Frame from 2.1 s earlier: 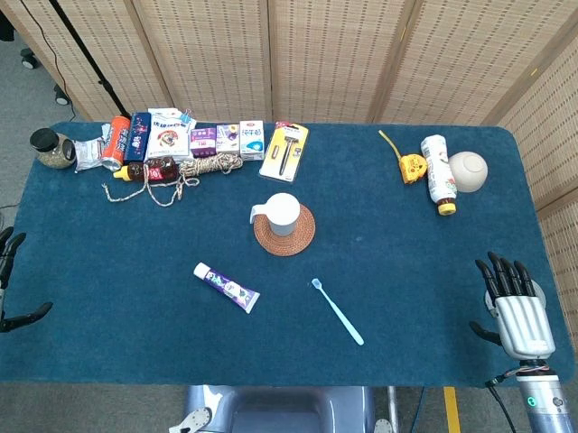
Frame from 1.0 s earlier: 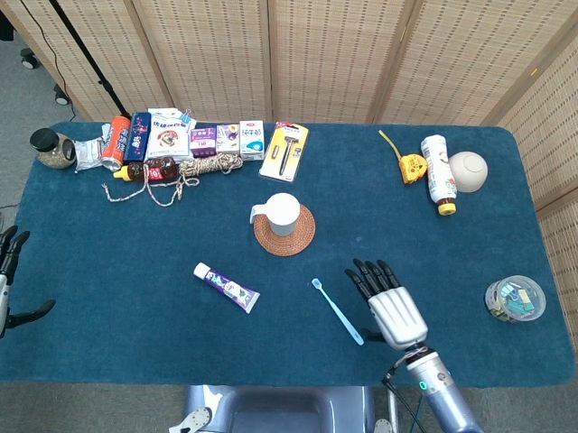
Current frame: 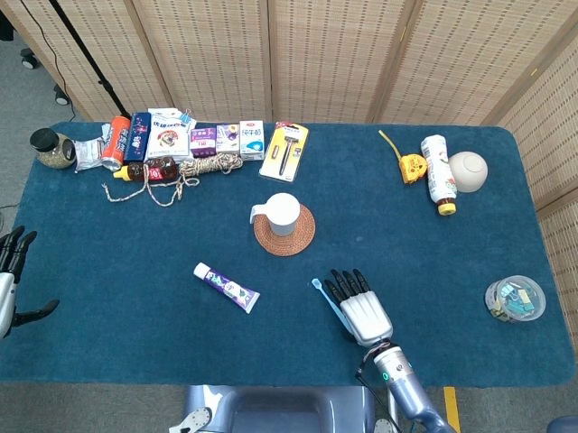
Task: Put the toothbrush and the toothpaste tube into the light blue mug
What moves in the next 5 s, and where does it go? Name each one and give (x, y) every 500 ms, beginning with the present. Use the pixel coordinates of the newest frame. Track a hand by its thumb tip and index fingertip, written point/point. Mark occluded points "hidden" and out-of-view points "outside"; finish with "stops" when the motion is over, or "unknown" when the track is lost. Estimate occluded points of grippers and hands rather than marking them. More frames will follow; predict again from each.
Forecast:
light blue toothbrush: (338, 312) (342, 305) (345, 301) (346, 300) (346, 300) (346, 300) (347, 300) (350, 298) (351, 270) (339, 223) (318, 193)
right robot hand: (348, 332)/(325, 281) (353, 317)/(335, 271) (355, 316)/(341, 277) (354, 314)/(343, 279) (353, 312)/(344, 282) (352, 311)/(345, 284) (354, 308)/(348, 288) (356, 305)/(349, 287) (358, 276)/(350, 257) (342, 229)/(334, 209) (318, 199)/(310, 181)

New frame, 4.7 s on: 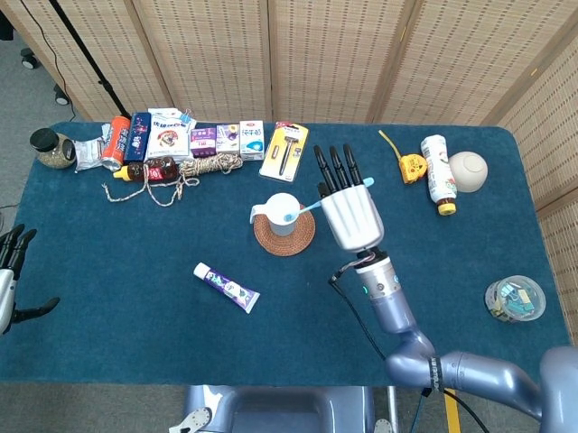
light blue toothbrush: (330, 199) (307, 187) (299, 190) (294, 192) (294, 193) hidden (274, 202) stops
left robot hand: (59, 299)/(36, 230) (59, 299)/(35, 229) (58, 298)/(34, 229) (57, 298)/(33, 229) (59, 299)/(35, 229) (68, 299)/(49, 231) (95, 306)/(99, 243) (132, 315)/(159, 263) (178, 309)/(212, 269) (211, 303)/(243, 273) (223, 300)/(249, 277)
right robot hand: (329, 206)/(321, 186) (309, 194)/(301, 176) (303, 195)/(292, 185) (300, 196)/(289, 190) (299, 196)/(282, 181) (319, 200)/(294, 161) (392, 234)/(382, 175) (449, 295)/(446, 233) (462, 320)/(463, 258) (466, 320)/(470, 258) (469, 318)/(474, 255)

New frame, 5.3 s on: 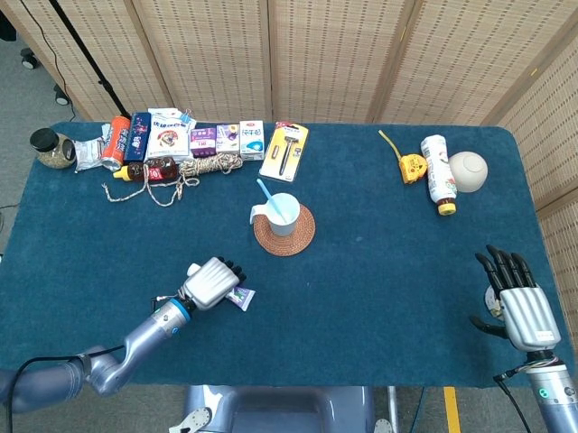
purple toothpaste tube: (221, 287) (225, 284) (245, 253) (269, 211) (282, 195) (286, 193) (289, 195) (290, 194) (292, 198) (293, 200) (288, 201)
left robot hand: (223, 298)/(245, 278) (228, 294)/(244, 275) (252, 264)/(256, 242) (274, 223)/(271, 196) (287, 206)/(282, 182) (292, 203)/(285, 181) (296, 205)/(289, 185) (296, 204)/(291, 182) (297, 208)/(295, 182) stops

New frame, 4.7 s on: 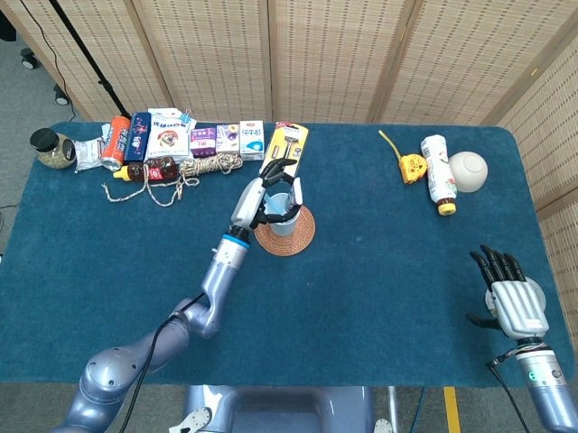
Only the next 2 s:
left robot hand: (299, 207)/(294, 182) (296, 202)/(300, 179) (295, 199)/(294, 161) (271, 195)/(258, 133) (107, 245)/(88, 185)
right robot hand: (466, 315)/(470, 253) (467, 315)/(471, 253) (467, 315)/(470, 253) (469, 315)/(472, 252) (474, 304)/(486, 243)

